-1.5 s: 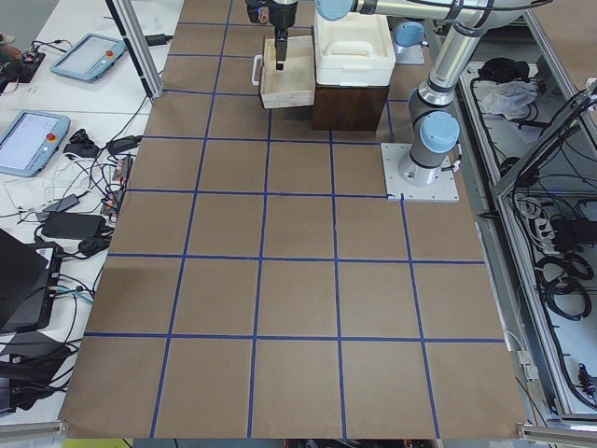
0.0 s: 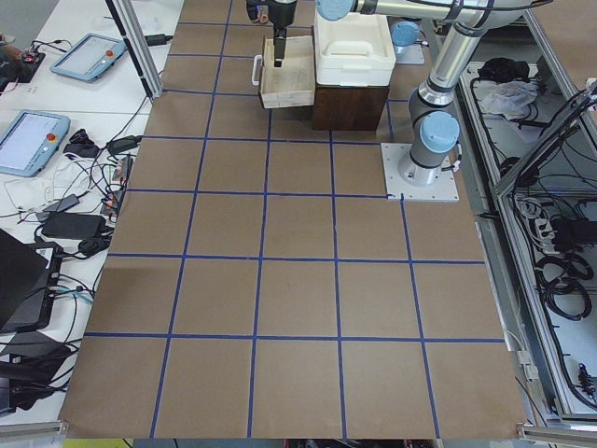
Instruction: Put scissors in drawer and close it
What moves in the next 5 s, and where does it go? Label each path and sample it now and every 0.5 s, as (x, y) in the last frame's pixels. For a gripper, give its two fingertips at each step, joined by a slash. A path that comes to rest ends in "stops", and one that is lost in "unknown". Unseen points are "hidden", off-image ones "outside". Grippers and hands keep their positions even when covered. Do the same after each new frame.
robot's right gripper: outside outside outside outside outside outside outside (272, 3)/(255, 4) (271, 8)/(254, 8) (269, 10)/(254, 11) (264, 11)/(258, 11)

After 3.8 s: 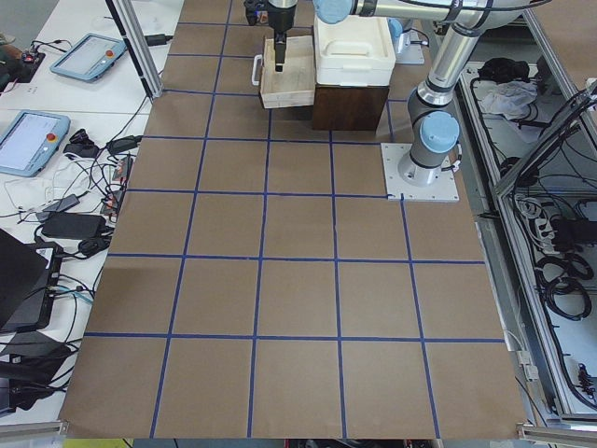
robot's right gripper: (271, 7)/(254, 7) (270, 10)/(254, 11) (264, 11)/(258, 12) (263, 9)/(256, 10) (262, 1)/(256, 2) outside outside (280, 15)/(273, 15) (288, 30)/(280, 29) (295, 43)/(287, 43) (298, 58)/(290, 59)

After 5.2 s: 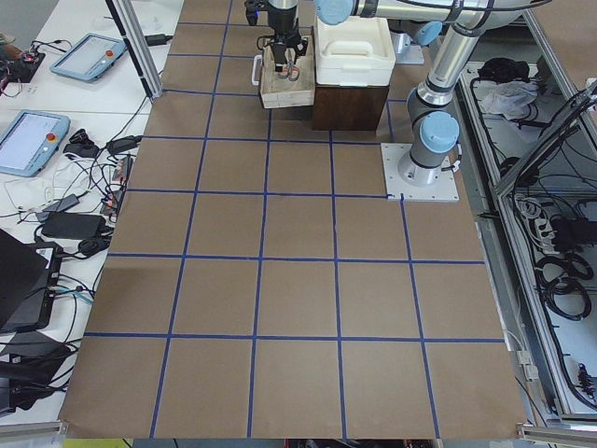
robot's left gripper: (279, 72)/(279, 53) (278, 72)/(280, 53) (277, 73)/(279, 53) (266, 73)/(266, 53) (245, 71)/(244, 51) (229, 64)/(228, 46) (224, 70)/(222, 53) (226, 83)/(225, 67) (234, 88)/(234, 74) (245, 91)/(244, 77) (252, 92)/(251, 78)
robot's right gripper: (296, 64)/(288, 64) (296, 68)/(287, 68) (299, 55)/(277, 51) (281, 22)/(270, 10) outside outside outside stops

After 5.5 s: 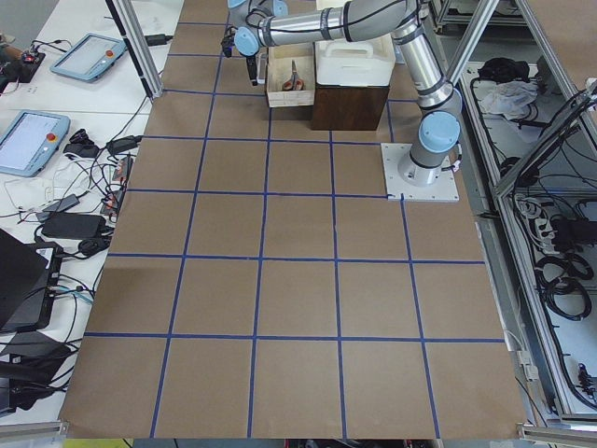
orange-handled scissors: (294, 79) (305, 79) (316, 78) hidden hidden hidden hidden hidden hidden hidden hidden
wooden drawer with white handle: (293, 71) (304, 70) (316, 69) (324, 69) (332, 69) (339, 69) stops
robot's left gripper: (255, 86)/(254, 72) (265, 81)/(263, 68) (279, 79)/(277, 68) (289, 82)/(286, 71) (298, 81)/(297, 71) (304, 79)/(302, 69) (300, 78)/(299, 67) (280, 62)/(278, 49) (277, 40)/(275, 25) (276, 38)/(275, 23) (278, 54)/(278, 37)

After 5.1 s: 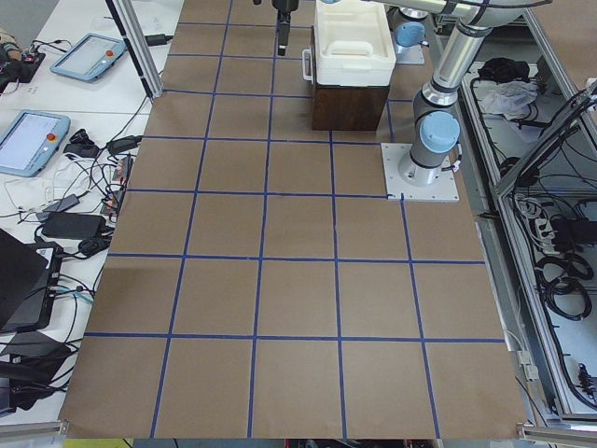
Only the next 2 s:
robot's left gripper: (281, 56)/(280, 40) (283, 60)/(282, 41) (287, 60)/(286, 42) (290, 62)/(290, 44) (292, 61)/(292, 43)

